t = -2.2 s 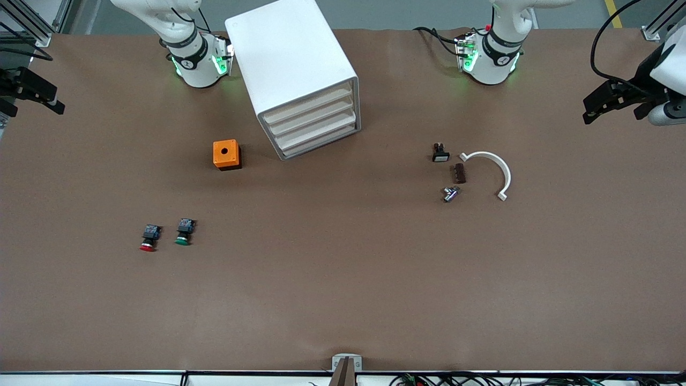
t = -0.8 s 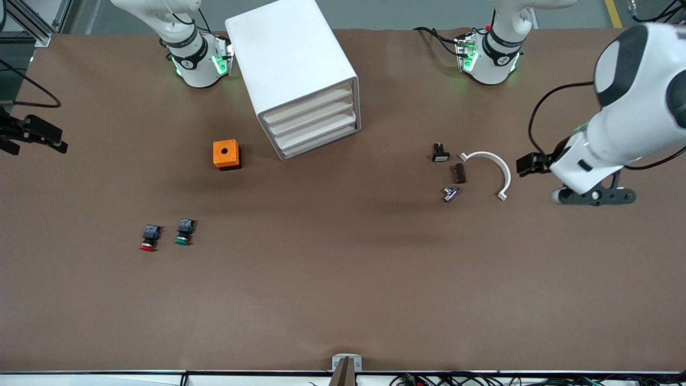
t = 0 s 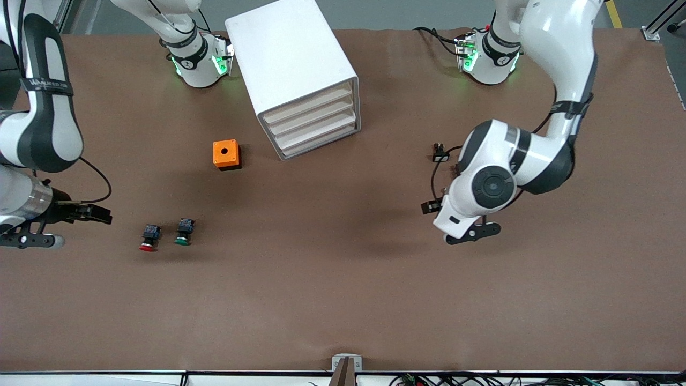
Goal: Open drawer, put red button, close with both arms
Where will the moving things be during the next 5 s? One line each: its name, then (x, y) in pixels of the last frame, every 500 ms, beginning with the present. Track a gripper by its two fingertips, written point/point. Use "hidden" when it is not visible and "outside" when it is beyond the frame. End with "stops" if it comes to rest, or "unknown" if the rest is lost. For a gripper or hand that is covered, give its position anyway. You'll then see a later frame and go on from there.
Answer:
red push button: (150, 238) (150, 238) (150, 238) (150, 238) (150, 238) (150, 230) (168, 207) (220, 179) (262, 161) (299, 147) (316, 148)
white cabinet drawer: (308, 104) (308, 104) (308, 104) (308, 104) (308, 104) (308, 104) (309, 109) (315, 122) (320, 134) (324, 143) (324, 143)
robot's left gripper: (432, 207)/(463, 199) (391, 201)/(414, 183) (357, 180)/(366, 153) (330, 162)/(328, 134) (319, 137)/(314, 120) (315, 122)/(312, 111) (313, 117)/(311, 113) (329, 149)/(328, 146) (341, 166)/(340, 163) (351, 188)/(349, 167) (388, 210)/(388, 180)
robot's right gripper: (74, 220)/(108, 221) (108, 222)/(137, 226) (128, 228)/(155, 235) (137, 229)/(162, 236) (147, 231)/(159, 234) (143, 225)/(154, 229) (167, 192)/(179, 199) (230, 163)/(240, 173) (280, 143)/(289, 153) (306, 136)/(314, 146) (322, 137)/(329, 148)

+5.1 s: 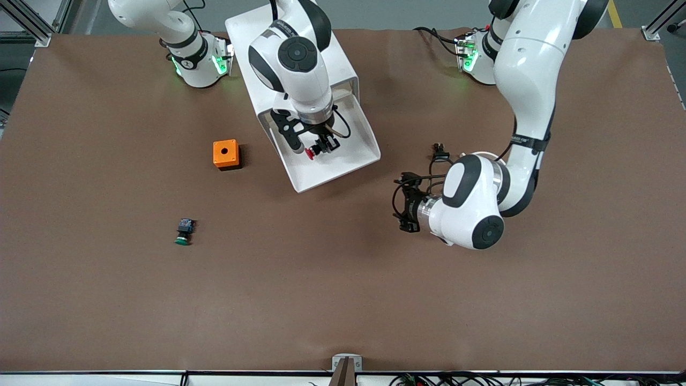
red push button: (318, 148) (321, 153) (322, 155) (322, 155) (322, 155) (318, 150) (314, 141) (304, 116) hidden hidden hidden
white cabinet drawer: (324, 143) (324, 143) (324, 143) (324, 143) (324, 143) (321, 138) (317, 130) (308, 107) stops
robot's left gripper: (397, 212)/(398, 182) (430, 222)/(443, 191) (480, 209)/(505, 182) (477, 195)/(511, 180) (413, 218)/(442, 209) (353, 191)/(383, 188) (327, 164)/(356, 160) (309, 136)/(336, 128) (307, 130)/(333, 120) (333, 168)/(359, 155) (386, 199)/(415, 184)
robot's right gripper: (324, 138)/(331, 148) (323, 139)/(335, 156) (293, 152)/(314, 174) (198, 166)/(228, 184) (98, 161)/(134, 170) (47, 159)/(86, 164) (34, 157)/(74, 163) (22, 144)/(64, 151) (24, 137)/(66, 141) (28, 134)/(70, 137) (30, 136)/(72, 137)

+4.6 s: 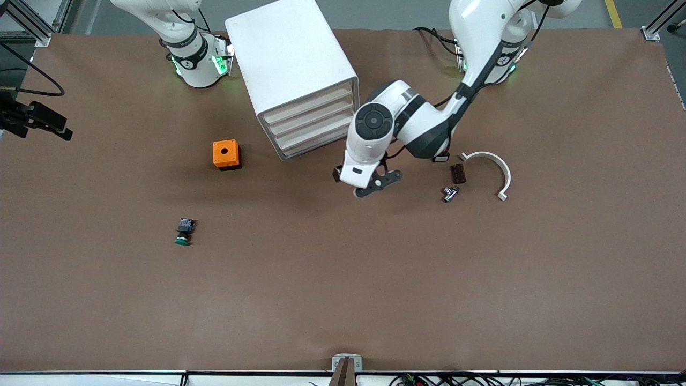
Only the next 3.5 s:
robot's left gripper: (345, 178)/(372, 165) (404, 206)/(434, 191) (488, 220)/(521, 205) (512, 204)/(550, 193) (543, 192)/(586, 185) (558, 166)/(604, 159) (582, 149)/(630, 143) (593, 136)/(641, 132)

